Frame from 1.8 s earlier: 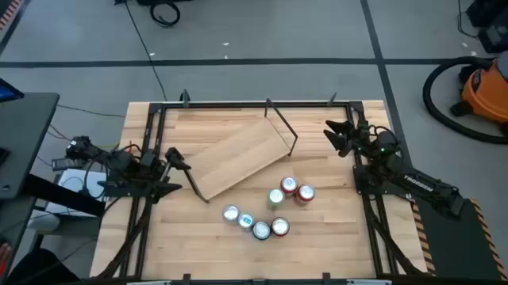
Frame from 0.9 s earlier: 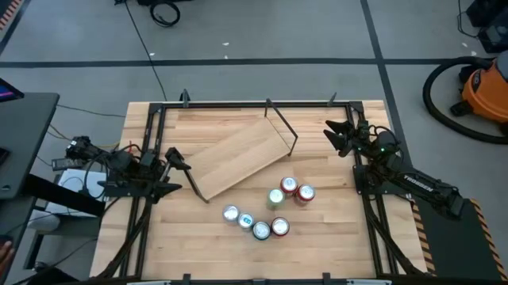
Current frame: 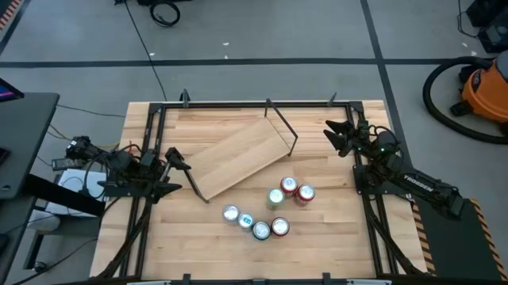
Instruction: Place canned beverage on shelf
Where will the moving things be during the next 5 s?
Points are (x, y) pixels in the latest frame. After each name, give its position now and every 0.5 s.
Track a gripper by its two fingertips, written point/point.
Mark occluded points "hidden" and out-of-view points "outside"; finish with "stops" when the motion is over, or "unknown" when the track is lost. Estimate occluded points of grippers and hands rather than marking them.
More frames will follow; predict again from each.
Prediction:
robot's left gripper: (191, 169)/(182, 187) (191, 169)/(182, 187) (191, 169)/(182, 187) (191, 169)/(182, 187) (189, 167)/(179, 185) (185, 163)/(176, 184) (185, 163)/(178, 185) (186, 163)/(177, 184) (186, 164)/(177, 184) (194, 161)/(189, 180) (207, 166)/(206, 186)
robot's right gripper: (324, 130)/(326, 121) (324, 130)/(326, 121) (324, 130)/(326, 121) (324, 130)/(326, 121) (324, 130)/(326, 121) (324, 130)/(326, 121) (326, 128)/(327, 119) (332, 123)/(331, 116) (332, 121)/(333, 114) (328, 129)/(328, 120) (325, 136)/(324, 125)

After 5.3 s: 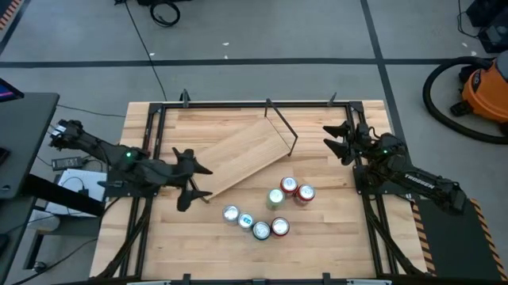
robot's left gripper: (214, 174)/(213, 194) (231, 195)/(232, 216) (230, 199)/(228, 222) (232, 201)/(228, 224) (234, 202)/(229, 224) (235, 205)/(230, 227) (233, 207)/(229, 223) (230, 203)/(227, 220) (229, 192)/(230, 209) (222, 178)/(224, 195) (216, 167)/(219, 183)

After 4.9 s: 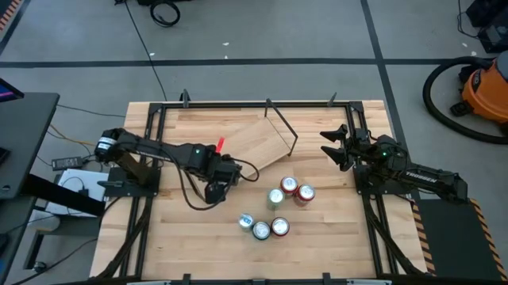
robot's left gripper: (216, 168)/(219, 185) (210, 156)/(214, 172) (202, 145)/(209, 158) (194, 146)/(201, 159) (194, 146)/(202, 161) (194, 146)/(202, 162) (199, 136)/(207, 154) (225, 136)/(227, 159) (238, 172)/(237, 195) (235, 196)/(232, 219) (233, 200)/(231, 223)

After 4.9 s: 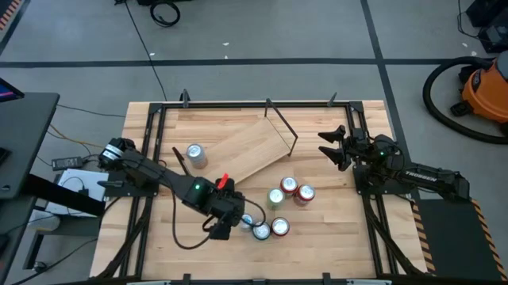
robot's left gripper: (234, 201)/(231, 224) (238, 204)/(234, 228) (245, 209)/(240, 231) (250, 209)/(244, 231) (250, 211)/(244, 232) (248, 213)/(244, 229) (246, 213)/(242, 227) (240, 201)/(237, 215) (235, 181)/(234, 196) (234, 178)/(233, 193) (233, 176)/(232, 191)

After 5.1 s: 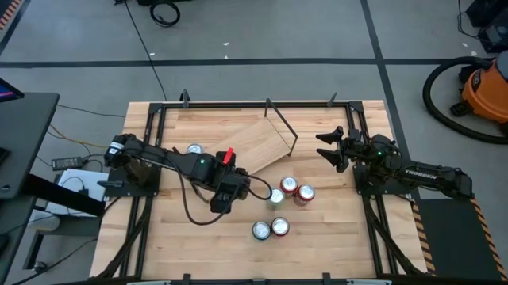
robot's left gripper: (233, 175)/(231, 190) (220, 164)/(221, 178) (214, 155)/(217, 169) (209, 157)/(212, 171) (202, 160)/(208, 172) (201, 166)/(207, 178) (202, 167)/(208, 180) (202, 167)/(208, 181) stops

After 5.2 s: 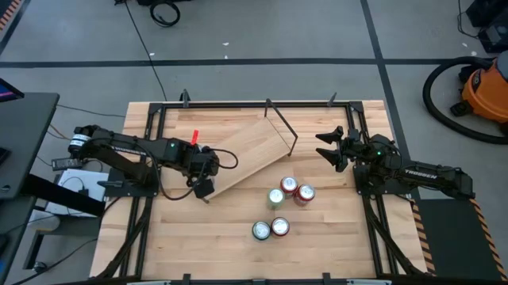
robot's left gripper: (203, 165)/(210, 184) (212, 158)/(218, 178) (234, 180)/(235, 201) (244, 208)/(242, 230) (256, 213)/(256, 236) (263, 219)/(263, 243) (266, 222)/(263, 244) (264, 221)/(262, 242) (260, 219)/(259, 237) (249, 189)/(252, 207) (239, 161)/(243, 178)

